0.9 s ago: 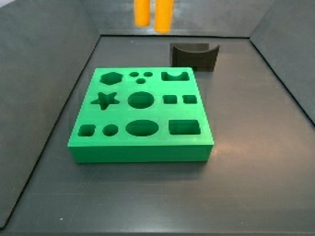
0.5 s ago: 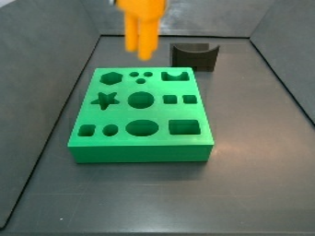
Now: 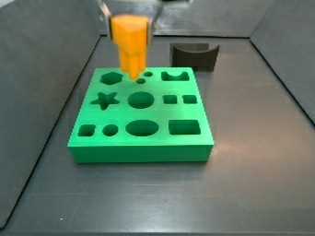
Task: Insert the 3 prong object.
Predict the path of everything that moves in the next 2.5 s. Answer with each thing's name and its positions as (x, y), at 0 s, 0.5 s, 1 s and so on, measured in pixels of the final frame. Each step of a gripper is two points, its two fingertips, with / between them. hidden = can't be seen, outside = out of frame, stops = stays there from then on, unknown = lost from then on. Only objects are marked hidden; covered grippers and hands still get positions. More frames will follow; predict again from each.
orange three-prong object: (131, 44) (138, 51) (139, 51) (141, 51) (137, 55) (142, 64)
gripper: (140, 41)/(121, 38) (146, 50)/(129, 47) (145, 48)/(129, 45) (149, 48)/(133, 45) (143, 54)/(128, 51) (150, 68)/(135, 66)

